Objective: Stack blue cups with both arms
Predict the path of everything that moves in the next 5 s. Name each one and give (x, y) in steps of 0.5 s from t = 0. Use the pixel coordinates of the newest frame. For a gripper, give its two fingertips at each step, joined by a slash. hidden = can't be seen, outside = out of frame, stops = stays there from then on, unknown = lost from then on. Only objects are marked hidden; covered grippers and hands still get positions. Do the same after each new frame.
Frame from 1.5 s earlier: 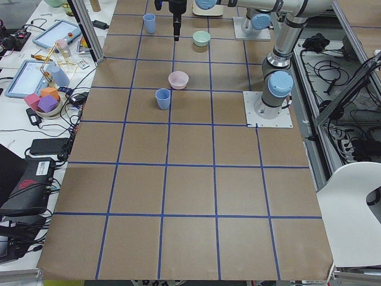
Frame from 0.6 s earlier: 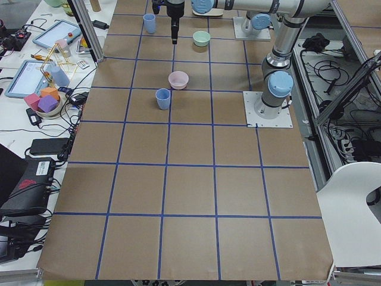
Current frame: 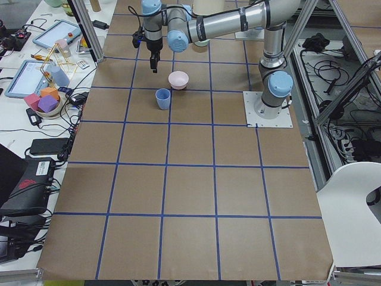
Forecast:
blue cup: (163, 99) (163, 99) (163, 99) (161, 95) (176, 77) (192, 58) (205, 44) (209, 47) (211, 53) stops
right gripper: (155, 73)/(155, 69) (158, 86)/(158, 81) (160, 97)/(161, 93) (160, 90)/(160, 88) (175, 72)/(175, 70) (190, 53)/(190, 51) (203, 38)/(203, 36) (207, 42)/(207, 40) (210, 48)/(210, 46) (210, 49)/(210, 45) (204, 41)/(203, 38)
left gripper: outside outside outside outside outside outside (147, 20)/(148, 16) (148, 19)/(148, 17) (149, 17)/(149, 15) (149, 14)/(149, 12) (151, 11)/(151, 9)

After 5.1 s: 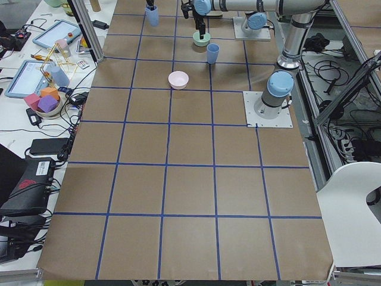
blue cup: (152, 16) (170, 17) (187, 19) (196, 26) (203, 35) (207, 37) (210, 38) (211, 40) (212, 42) (213, 44) (214, 46)
right gripper: (202, 39)/(201, 36) (190, 38)/(190, 35) (178, 37)/(178, 34) (173, 39)/(174, 35) stops
left gripper: (152, 10)/(152, 8) (169, 12)/(169, 10) (186, 13)/(186, 12) (195, 21)/(195, 19) (202, 30)/(202, 28) (206, 32)/(206, 30) (209, 33)/(209, 31) (210, 35)/(210, 33) (211, 37)/(211, 35) outside outside

